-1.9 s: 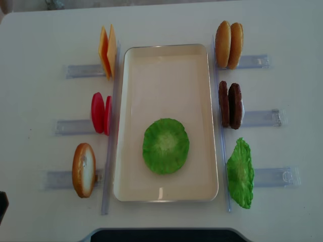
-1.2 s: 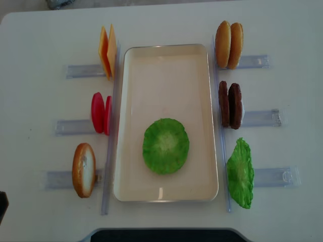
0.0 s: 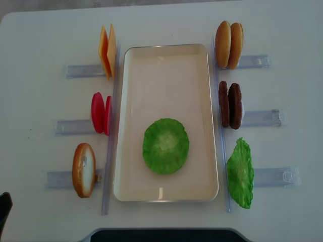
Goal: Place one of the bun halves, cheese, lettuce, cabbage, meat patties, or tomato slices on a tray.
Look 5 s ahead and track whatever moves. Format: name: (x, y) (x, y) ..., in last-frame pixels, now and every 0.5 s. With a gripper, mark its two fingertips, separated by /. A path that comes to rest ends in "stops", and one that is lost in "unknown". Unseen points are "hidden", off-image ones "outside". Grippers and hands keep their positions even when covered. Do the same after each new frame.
robot's left gripper: (1, 185)/(13, 185) outside/(30, 184) outside/(27, 183) outside/(18, 145) outside/(26, 112) outside/(36, 111) (2, 115)/(40, 104) (38, 115)/(76, 104) (64, 118)/(101, 108) (81, 113)/(117, 103) (88, 112)/(123, 104)

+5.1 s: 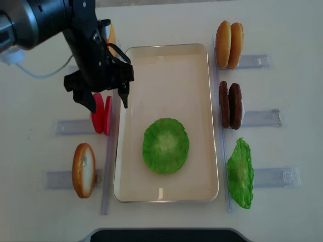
red tomato slice: (107, 115) (107, 115) (107, 115) (107, 115) (107, 115) (107, 115) (109, 116) (108, 116) (107, 98) (105, 94) (102, 101)
robot's left gripper: (92, 114)/(126, 107) (95, 112)/(130, 106) (95, 111)/(130, 104) (97, 116)/(130, 109) (96, 118)/(129, 112) (100, 117)/(123, 114) (104, 118)/(116, 116) (105, 117)/(108, 117) (101, 104)/(104, 103) (102, 88)/(105, 87) (96, 98)/(99, 97)

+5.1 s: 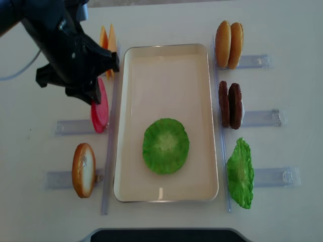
red tomato slice: (101, 102) (91, 129) (102, 140) (130, 138) (142, 128) (147, 123) (153, 121) (158, 121) (159, 129) (161, 129) (162, 126)
robot's left gripper: (92, 105)/(96, 104) (76, 134)/(79, 133) (92, 144)/(96, 143) (128, 138)/(131, 136) (142, 126)/(144, 125) (148, 127)/(150, 126) (151, 125)/(153, 124) (159, 121)/(161, 119) (160, 129)/(162, 127) (160, 137)/(162, 136) (163, 125)/(165, 124)

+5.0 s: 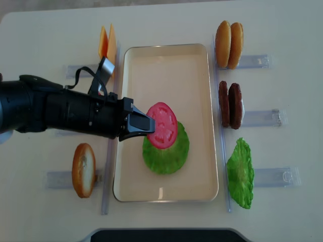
red tomato slice: (161, 126) (165, 130) (167, 133) (166, 134) (166, 134) (166, 135) (165, 137) (165, 138) (165, 140) (164, 142) (163, 144)
robot's left gripper: (163, 126)/(164, 124) (171, 131)/(173, 130) (170, 134)/(172, 133) (169, 136)/(171, 135) (168, 134)/(169, 133) (167, 134)/(169, 133) (168, 137)/(169, 136) (168, 137)/(169, 136) (164, 141)/(173, 133) (161, 147)/(175, 135) (161, 150)/(175, 138)

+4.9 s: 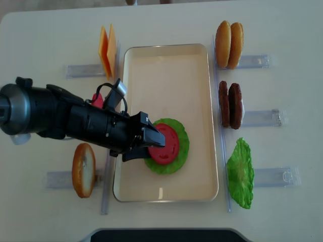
robot's left gripper: (161, 150)/(175, 138) (154, 148)/(170, 136) (130, 149)/(149, 139) (87, 135)/(110, 130) (44, 132)/(72, 131) (25, 125)/(59, 124) outside/(27, 123) outside/(20, 124) outside outside outside/(9, 189)

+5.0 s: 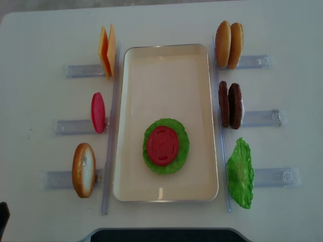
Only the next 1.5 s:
robot's left gripper: outside/(9, 189) outside/(25, 188) outside/(21, 185) outside/(16, 185)

